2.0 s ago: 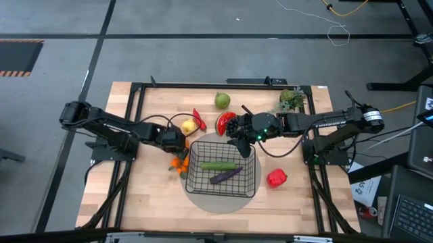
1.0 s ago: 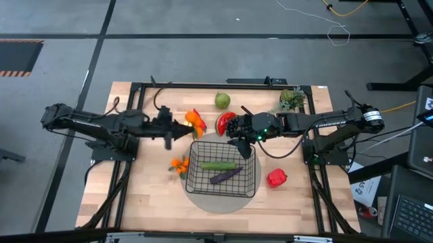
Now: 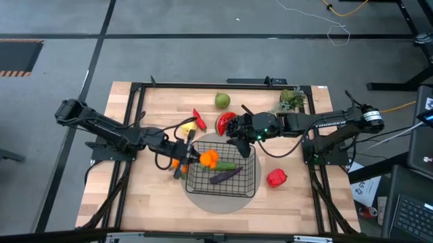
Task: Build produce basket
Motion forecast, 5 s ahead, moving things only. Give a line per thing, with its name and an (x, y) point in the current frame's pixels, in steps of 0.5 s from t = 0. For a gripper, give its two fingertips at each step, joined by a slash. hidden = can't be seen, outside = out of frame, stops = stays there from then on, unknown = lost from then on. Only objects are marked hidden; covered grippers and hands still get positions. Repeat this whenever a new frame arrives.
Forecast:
orange tangerine cluster: (209, 159) (212, 157) (210, 182) stops
robot's left gripper: (208, 161)/(208, 161) (209, 158)/(208, 160) (210, 154)/(208, 161) (208, 146)/(207, 152) (187, 151)/(188, 156) (169, 154)/(171, 159) (179, 161)/(181, 166) (179, 165)/(181, 170) (179, 163)/(182, 168) (181, 165)/(181, 166) (176, 163)/(176, 163)

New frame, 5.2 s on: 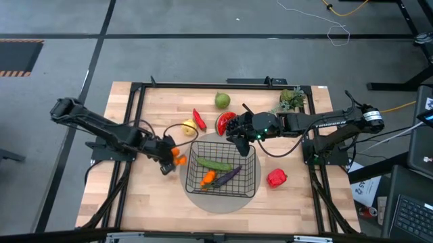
orange tangerine cluster: (177, 158) (187, 148) (200, 153) (203, 164) (202, 170) stops
robot's left gripper: (173, 160)/(173, 160) (183, 151)/(183, 151) (197, 157)/(197, 157) (204, 155)/(204, 160) (205, 153)/(204, 158) (207, 145)/(207, 150) (207, 142)/(207, 148) (206, 143)/(206, 148) (191, 142)/(190, 147) stops
robot's right gripper: (227, 139)/(229, 134) (227, 139)/(229, 134) (227, 139)/(229, 133) (227, 139)/(229, 133) (227, 136)/(229, 131) (227, 133)/(229, 128) (234, 107)/(238, 103) (230, 104)/(236, 98) (227, 119)/(233, 113) (233, 124)/(237, 116) (237, 126)/(240, 119)

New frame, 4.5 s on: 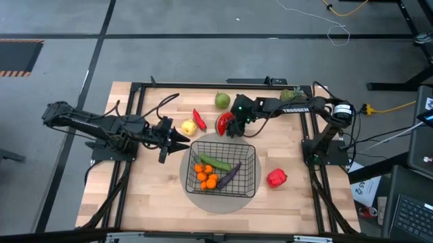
dark grape bunch: (232, 128) (232, 128) (233, 128) (228, 126) (221, 123) (225, 135) (227, 146) (224, 155) (219, 167) stops
robot's right gripper: (233, 124)/(237, 116) (237, 126)/(240, 119) (238, 124)/(239, 121) (231, 118)/(231, 118) (225, 113)/(225, 112) (231, 125)/(231, 122) (231, 137)/(231, 133) (229, 145)/(228, 136) (227, 138)/(226, 127) (231, 98)/(235, 88) (220, 88)/(226, 80)

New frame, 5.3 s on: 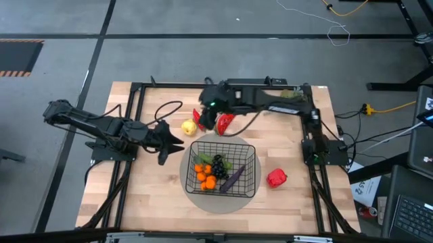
red chili pepper: (199, 120) (199, 120) (199, 120) hidden hidden (195, 122) (196, 109) (208, 130) (210, 140) (212, 151) (200, 165)
yellow pear: (189, 126) (189, 126) (188, 128) (185, 128) (186, 128) (183, 132) (178, 137) (182, 138) (180, 138) (179, 138) (176, 137)
robot's left gripper: (184, 143)/(185, 148) (179, 144)/(179, 150) (176, 142)/(176, 148) stops
robot's right gripper: (203, 107)/(207, 100) (196, 126)/(200, 119) (194, 120)/(199, 115) (197, 122)/(202, 117) (198, 128)/(202, 124) (197, 124)/(198, 122) (201, 117)/(203, 115) (215, 137)/(216, 133) (222, 162)/(222, 158) (221, 159)/(222, 154) (221, 161)/(223, 151)

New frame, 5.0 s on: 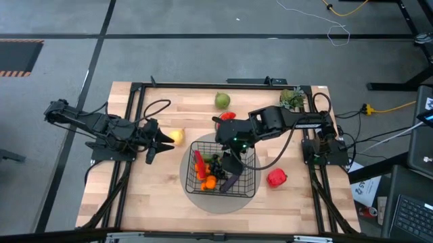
red chili pepper: (200, 165) (196, 174) stops
robot's left gripper: (175, 142)/(175, 147) (174, 142)/(174, 147) (173, 139)/(174, 144) (168, 143)/(170, 147) (175, 146)/(177, 151) (175, 143)/(178, 148) (170, 133)/(173, 137) (166, 127)/(170, 131) (180, 130)/(183, 134) (183, 142)/(186, 147) (178, 139)/(181, 143)
robot's right gripper: (221, 161)/(223, 151) (221, 161)/(223, 151) (221, 161)/(223, 151) (219, 160)/(221, 150) (215, 157)/(217, 147) (216, 157)/(217, 147) (216, 157)/(217, 147) (215, 155)/(217, 145) stops

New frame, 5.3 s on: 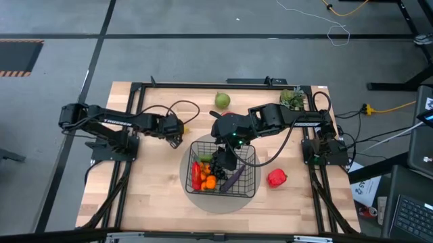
yellow pear: (181, 131) (178, 126) (178, 123) hidden hidden hidden hidden hidden hidden hidden (184, 119)
robot's left gripper: (169, 130)/(173, 134) (167, 121)/(172, 125) (171, 123)/(175, 126) (181, 134)/(184, 138) (179, 137)/(183, 141) (177, 134)/(181, 137) (177, 135)/(181, 138) (178, 134)/(182, 137) (179, 135)/(180, 136) (179, 135)/(179, 135) (182, 126)/(182, 126)

